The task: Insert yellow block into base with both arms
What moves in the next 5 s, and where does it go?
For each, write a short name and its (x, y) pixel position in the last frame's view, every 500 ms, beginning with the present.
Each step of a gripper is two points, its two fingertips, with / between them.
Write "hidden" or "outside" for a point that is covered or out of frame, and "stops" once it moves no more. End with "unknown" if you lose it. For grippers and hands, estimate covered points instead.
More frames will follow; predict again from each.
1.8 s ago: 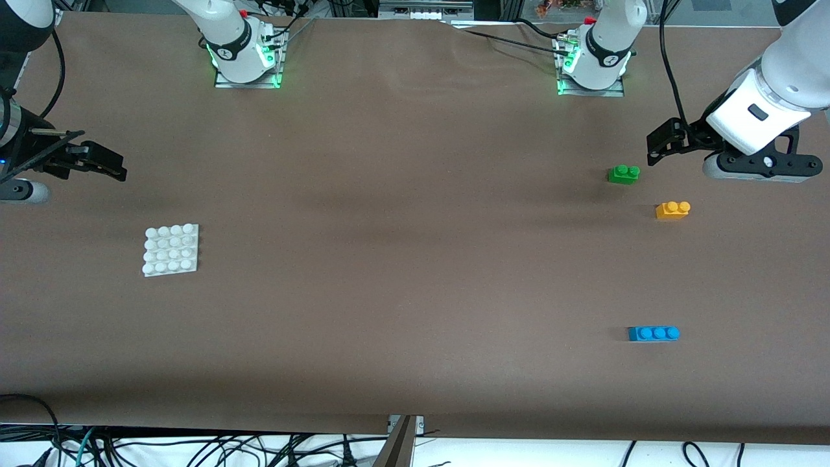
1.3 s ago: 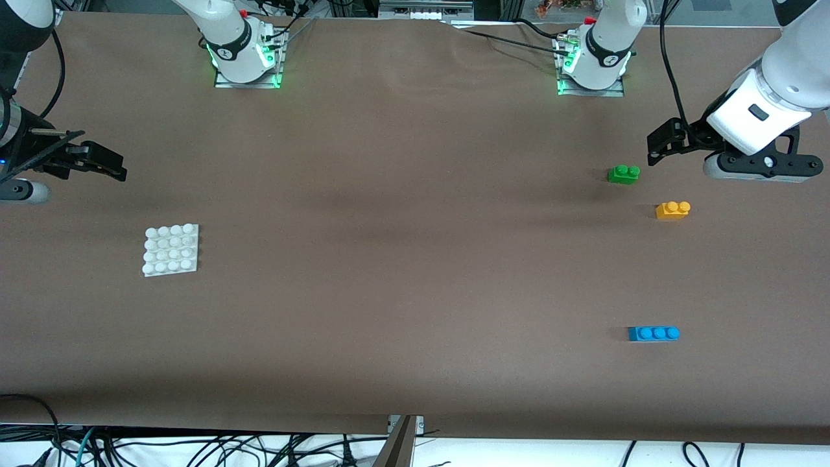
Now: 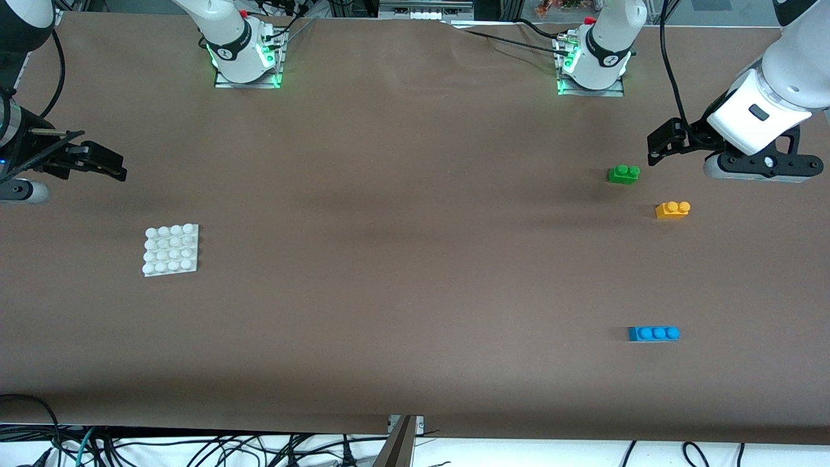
robot's right gripper: (70, 174)/(121, 176) (70, 174)/(121, 176) (70, 174)/(121, 176) (70, 174)/(122, 176) (71, 176)/(122, 178) (89, 193)/(138, 196) (104, 231)/(145, 234) (130, 248)/(166, 250) (137, 252)/(172, 251) (140, 252)/(175, 252) (144, 251)/(178, 249)

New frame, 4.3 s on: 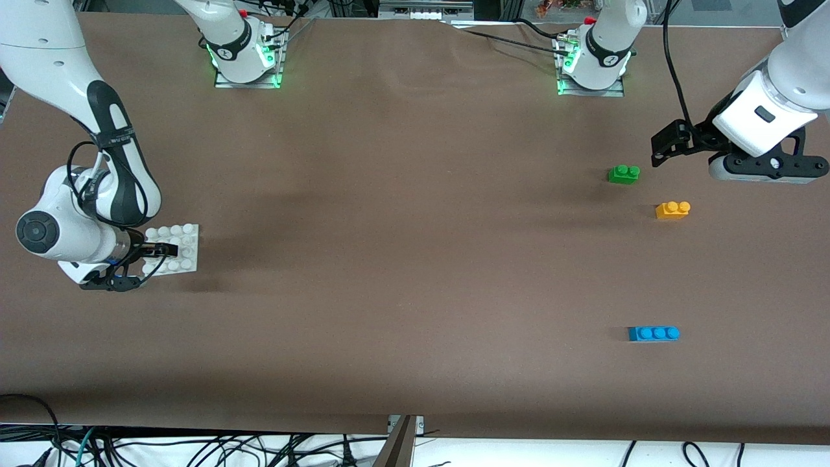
white studded base: (171, 250) (171, 250) (171, 250) (187, 256) (235, 265) (296, 264) (360, 258) (414, 245) (446, 226) (447, 226) (441, 235)
robot's right gripper: (138, 253)/(173, 253) (142, 251)/(176, 250) (144, 251)/(178, 249) (157, 258)/(191, 255) (205, 268)/(239, 266) (272, 266)/(305, 266) (336, 257)/(369, 260) (393, 243)/(426, 246) (427, 226)/(459, 225) (425, 228)/(458, 227) (416, 241)/(449, 242)

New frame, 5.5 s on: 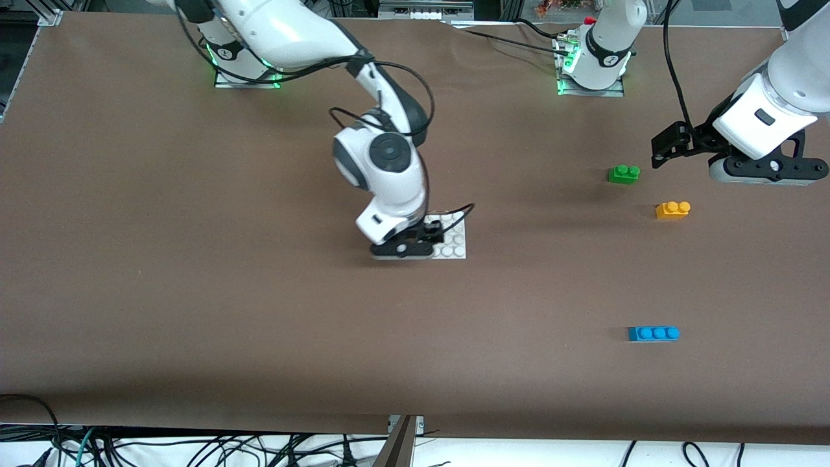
robot's left gripper: (653, 164)/(705, 167) (679, 187)/(731, 185) (675, 215)/(718, 213) (671, 223)/(709, 221) (670, 212)/(705, 211) (660, 210)/(694, 210) (653, 213)/(686, 213) (661, 213)/(685, 214) (658, 213)/(683, 215) (646, 210)/(674, 213) (557, 197)/(587, 201)
robot's right gripper: (389, 248)/(426, 248) (270, 293)/(312, 294) (172, 288)/(220, 289) (30, 245)/(89, 248) (6, 191)/(63, 194) (15, 190)/(70, 193) (18, 191)/(74, 193) (35, 193)/(90, 194) stops

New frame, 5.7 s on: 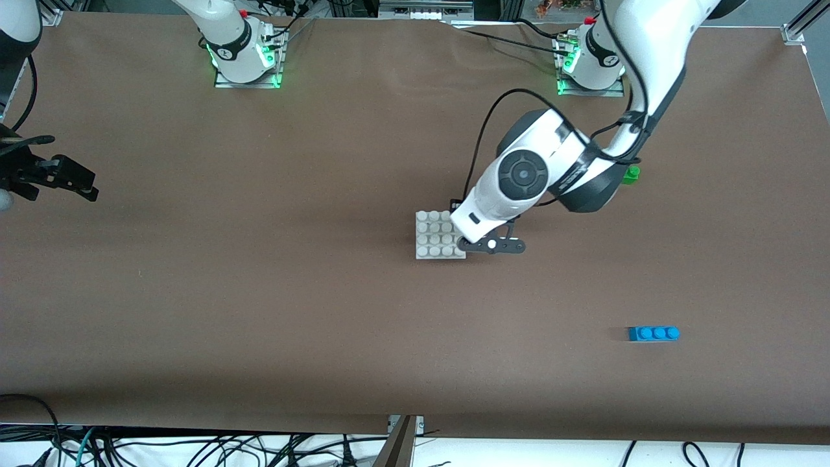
robot's left gripper: (463, 215)/(490, 216) (450, 233)/(476, 234) (431, 224)/(456, 226) (430, 227)/(455, 228) (429, 226)/(454, 227) (428, 224)/(452, 225) (428, 224)/(451, 225) (427, 224)/(453, 225) (424, 225)/(457, 226) (432, 230)/(468, 228) (484, 204)/(527, 198)

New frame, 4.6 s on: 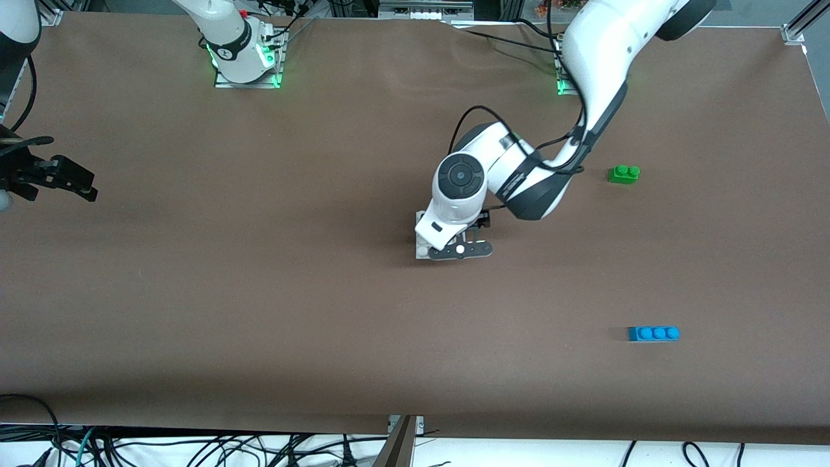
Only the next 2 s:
robot's left gripper: (435, 229)/(471, 226) (494, 201)/(538, 195) (587, 168)/(637, 169) (661, 167)/(711, 166) (667, 158)/(718, 157)

